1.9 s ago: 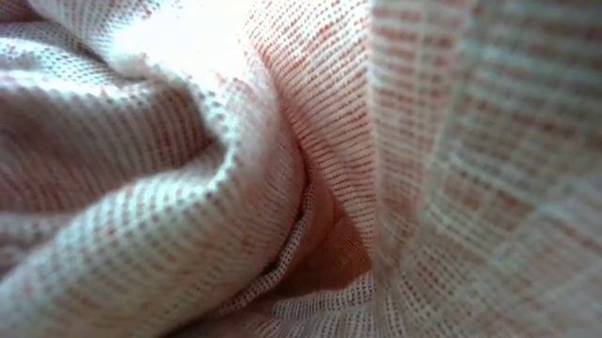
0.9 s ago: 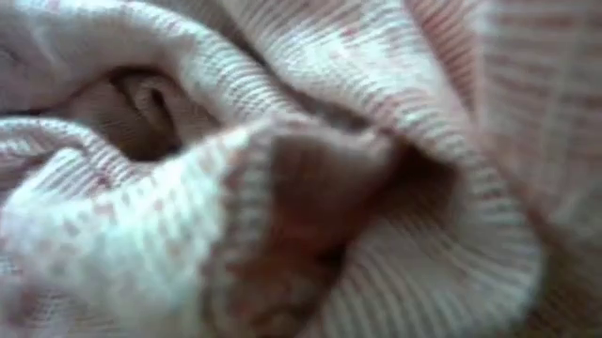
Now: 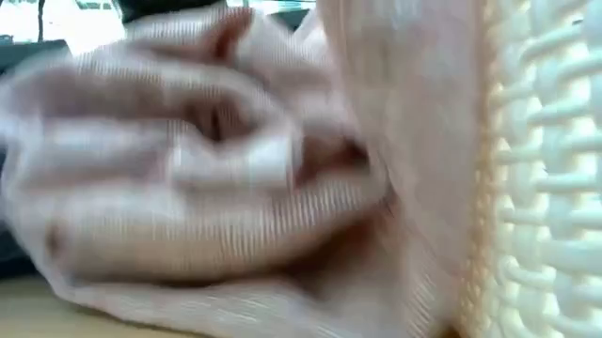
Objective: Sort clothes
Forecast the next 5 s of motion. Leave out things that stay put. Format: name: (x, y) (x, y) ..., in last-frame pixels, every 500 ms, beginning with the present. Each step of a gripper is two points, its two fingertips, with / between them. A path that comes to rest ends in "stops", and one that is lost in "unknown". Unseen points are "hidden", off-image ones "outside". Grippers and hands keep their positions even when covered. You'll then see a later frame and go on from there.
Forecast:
pink woven shirt: (259, 169) (259, 33) (267, 8) (273, 2) (280, 4) (287, 7) (295, 9) (310, 9) (324, 8) (343, 6) hidden

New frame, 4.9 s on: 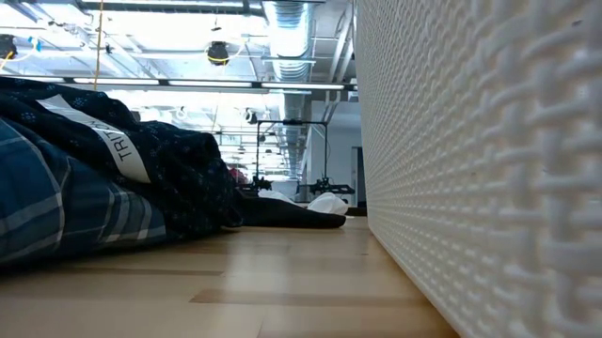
black garment: (271, 212) (271, 212) (271, 212) (271, 212) (271, 212) (271, 212) (272, 211) (273, 205) (275, 187) stops
white sock: (307, 204) (307, 204) (307, 204) (307, 204) (307, 204) (307, 204) (305, 201) (300, 185) (286, 141) (275, 134) (281, 136)
black robot gripper: outside (215, 30)/(221, 27) (245, 72)/(251, 70) (264, 123)/(270, 121) (273, 154)/(280, 151) (275, 180)/(283, 176) (274, 200)/(278, 196) (274, 181)/(277, 179) (274, 136)/(278, 134) (262, 126)/(266, 124) (266, 127)/(271, 125)

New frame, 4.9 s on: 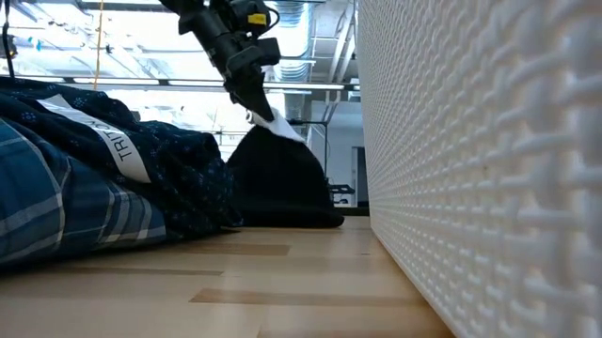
black garment: (275, 182) (274, 191) (273, 199) (274, 205) (260, 200) (238, 145) (235, 53) (264, 21) (281, 11) (291, 6) (296, 5)
white sock: (278, 131) (292, 152) (306, 173) (322, 187) (316, 191) (311, 195) stops
black robot gripper: (269, 121)/(274, 119) (254, 153)/(262, 149) (240, 184)/(250, 178) (243, 211)/(253, 206) (233, 182)/(241, 179) (212, 108)/(219, 106) (195, 36)/(202, 34) outside outside outside outside

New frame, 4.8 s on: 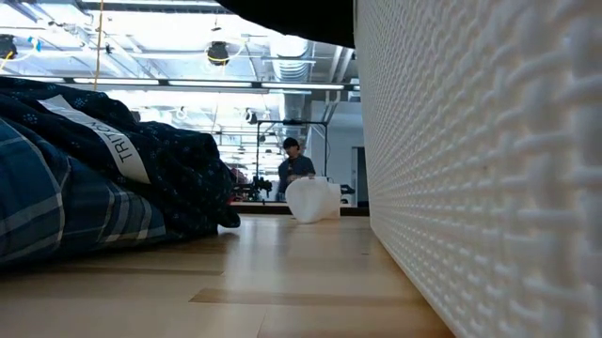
navy patterned shirt: (122, 158) (122, 158) (122, 158) (122, 158) (122, 158) (122, 158) (123, 159) (127, 160) (134, 161) (134, 153) (150, 131)
black robot gripper: outside outside outside (179, 26)/(189, 28) (137, 44)/(169, 67) (114, 64)/(156, 93) (105, 111)/(162, 129) (128, 156)/(175, 162) (171, 188)/(186, 186) (161, 156)/(175, 154) (158, 73)/(171, 72)

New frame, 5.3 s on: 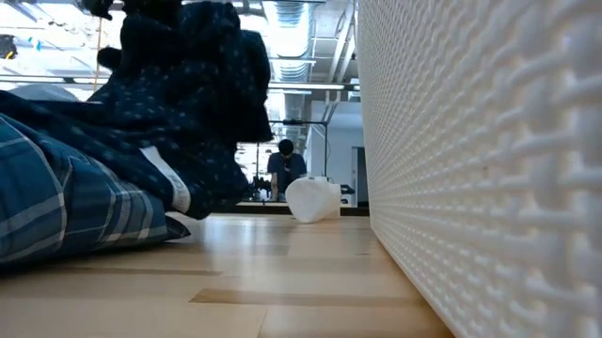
navy patterned shirt: (158, 117) (177, 106) (189, 84) (235, 69) (228, 40) (236, 33) (242, 33) (245, 36) (293, 29) (330, 45) (340, 80)

